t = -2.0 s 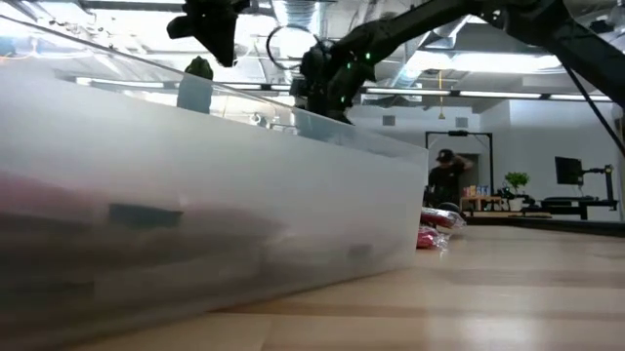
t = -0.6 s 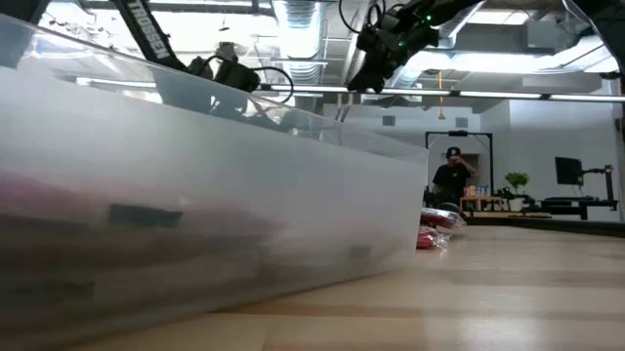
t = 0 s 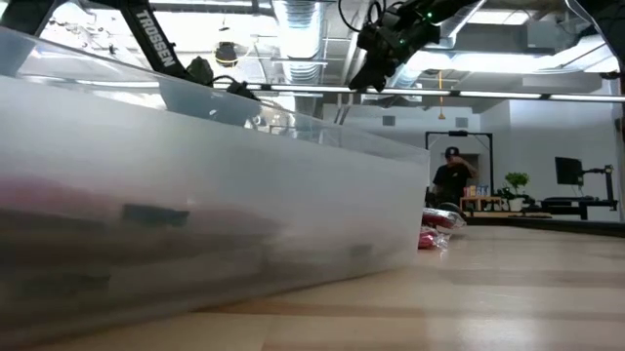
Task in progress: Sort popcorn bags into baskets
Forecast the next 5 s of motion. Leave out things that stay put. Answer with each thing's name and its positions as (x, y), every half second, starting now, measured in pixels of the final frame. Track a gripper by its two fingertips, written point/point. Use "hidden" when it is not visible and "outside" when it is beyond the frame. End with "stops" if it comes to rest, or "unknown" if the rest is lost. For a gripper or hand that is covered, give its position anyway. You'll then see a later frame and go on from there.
red popcorn bag in clear wrap: (398, 236) (398, 236) (408, 238) (451, 243) (468, 246) stops
red popcorn bag in clear wrap: (422, 215) (422, 215) (422, 215) (431, 215) stops
robot's left gripper: (289, 197)/(289, 197) (266, 214)/(266, 214) (281, 226)/(281, 226) (274, 153)/(274, 152) (197, 188)/(217, 180) (193, 221)/(217, 207) (225, 238)/(246, 219) (236, 230)/(253, 214) (239, 228)/(256, 211) (250, 220)/(255, 215) (263, 175)/(263, 175)
robot's right gripper: (351, 86)/(351, 86) (349, 85)/(349, 85) (349, 84)/(349, 85) (369, 96)/(369, 96) (373, 128)/(374, 129) (355, 167)/(355, 168) (353, 180)/(354, 181) (347, 229)/(348, 229) (322, 228)/(323, 229) (326, 229)/(326, 230) (342, 157)/(342, 158)

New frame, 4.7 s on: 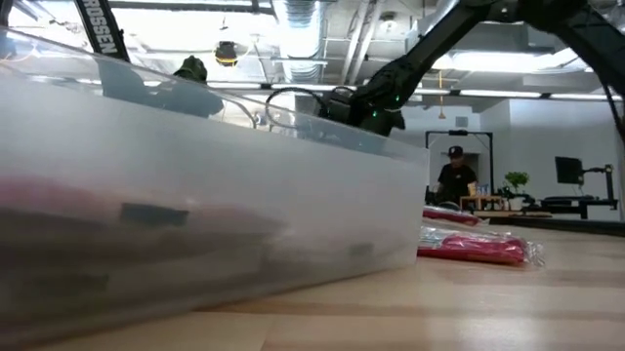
red popcorn bag in clear wrap: hidden hidden (244, 62) (202, 100) (206, 155) (217, 177) (220, 180) hidden hidden hidden hidden
robot's left gripper: (255, 213)/(255, 213) (265, 137)/(265, 137) (238, 38)/(238, 38) (211, 72)/(211, 71) (233, 102)/(234, 102) (259, 138)/(267, 117) (243, 98)/(257, 56) (306, 98)/(316, 69) (326, 157)/(334, 135) (350, 189)/(362, 169) (340, 206)/(355, 188)
robot's right gripper: (329, 216)/(330, 217) (356, 125)/(357, 126) (382, 104)/(382, 104) (383, 106)/(383, 107) (384, 107)/(385, 108) (388, 110)/(389, 110) (398, 115)/(399, 117) (413, 166)/(414, 167) (453, 211)/(455, 212) (442, 209)/(442, 210) (428, 205)/(429, 206)

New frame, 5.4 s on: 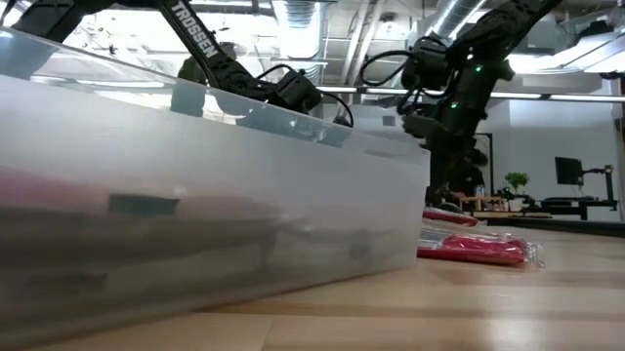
red popcorn bag in clear wrap: (434, 215) (432, 215) (414, 188) (396, 159) (377, 130) (281, 117) (179, 105) (136, 99) (132, 114) (132, 143) (132, 155)
robot's left gripper: (349, 201)/(364, 183) (354, 198)/(368, 179) (356, 198)/(370, 179) (363, 187)/(365, 184) (359, 116)/(359, 116) (288, 30)/(288, 30) (195, 39)/(195, 39) (182, 48)/(182, 46) (179, 58)/(178, 45) (168, 83)/(169, 13) (162, 75)/outside
robot's right gripper: (430, 193)/(431, 194) (467, 205)/(469, 205) (438, 218)/(439, 218) (427, 207)/(428, 207) (443, 143)/(444, 144) (451, 140)/(452, 141) (450, 150)/(451, 151) stops

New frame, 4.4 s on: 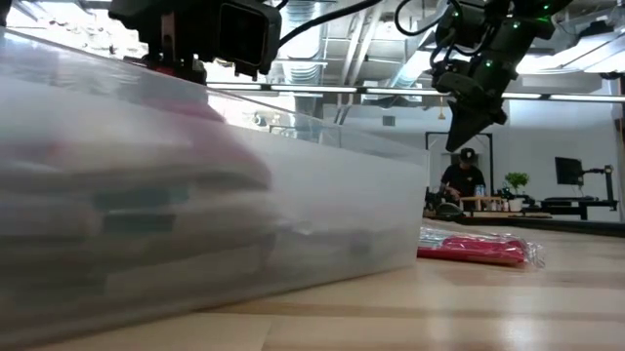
red popcorn bag in clear wrap: (132, 141) (132, 153) (132, 165) (132, 177) stops
red popcorn bag in clear wrap: hidden hidden hidden hidden hidden hidden hidden hidden (322, 14) (273, 102) (263, 125)
robot's left gripper: (169, 84)/(168, 18) (161, 74)/outside (282, 106)/(302, 63) (314, 172)/(339, 146) (316, 214)/(346, 191) (331, 211)/(359, 185) (339, 203)/(353, 190) (347, 167)/(348, 166) (312, 17)/(312, 16) (259, 78)/(259, 77) (261, 111)/(261, 106)
robot's right gripper: (449, 150)/(450, 150) (447, 148)/(448, 149) (444, 152)/(445, 153) (447, 187)/(449, 188) (447, 210)/(448, 211) (415, 226)/(416, 227) (410, 223)/(412, 224) (414, 174)/(416, 176) (440, 147)/(441, 148) (440, 155)/(441, 156) (440, 156)/(442, 157)

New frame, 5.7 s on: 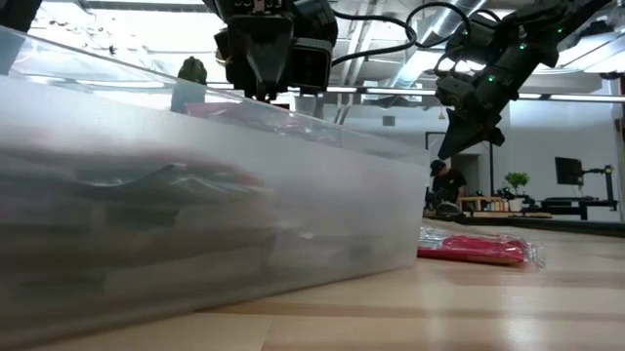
red popcorn bag in clear wrap: hidden hidden hidden hidden hidden hidden hidden hidden hidden (213, 58) (151, 48)
robot's left gripper: (292, 123)/(294, 78) (280, 102)/(291, 43) (278, 115)/(286, 69) (285, 169)/(304, 141) (288, 206)/(310, 184) (296, 227)/(317, 202) (316, 228)/(336, 201) (323, 224)/(334, 210) (335, 182)/(335, 182) (268, 70)/(268, 70) (209, 27)/(209, 27)
robot's right gripper: (440, 156)/(442, 157) (440, 156)/(442, 157) (439, 155)/(440, 156) (439, 173)/(442, 175) (429, 189)/(431, 190) (411, 223)/(413, 225) (371, 230)/(373, 232) (355, 220)/(356, 221) (370, 164)/(371, 165) (394, 137)/(395, 138) (393, 150)/(395, 151)

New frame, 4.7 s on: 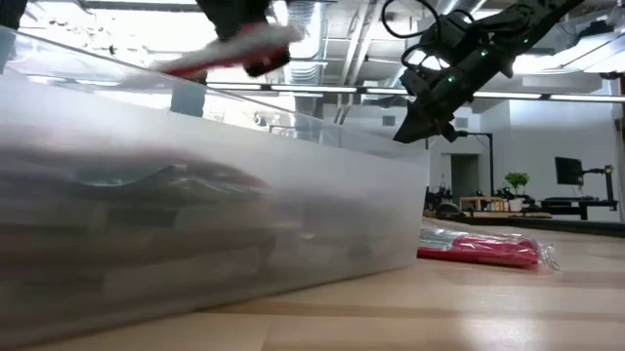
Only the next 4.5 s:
red popcorn bag in clear wrap: (481, 248) (481, 248) (481, 248) (481, 248) (481, 248) (481, 248) (475, 247) (449, 245) (423, 243) (404, 240)
red popcorn bag in clear wrap: (213, 58) (109, 41) (129, 76) (129, 120) (122, 151) stops
robot's left gripper: (246, 44)/(246, 44) (192, 23)/(192, 23) (174, 43)/(169, 39) (211, 59)/(177, 39) (329, 98)/(325, 79) (353, 155)/(361, 131) (363, 170)/(377, 132) (351, 200)/(369, 163) (326, 234)/(349, 205) (329, 242)/(350, 214)
robot's right gripper: (394, 143)/(395, 144) (394, 151)/(395, 152) (394, 151)/(395, 152) (395, 152)/(396, 153) (429, 177)/(430, 178) (489, 205)/(491, 207) (527, 178)/(526, 179) (512, 240)/(510, 241) (464, 241)/(463, 242) (432, 227)/(431, 228)

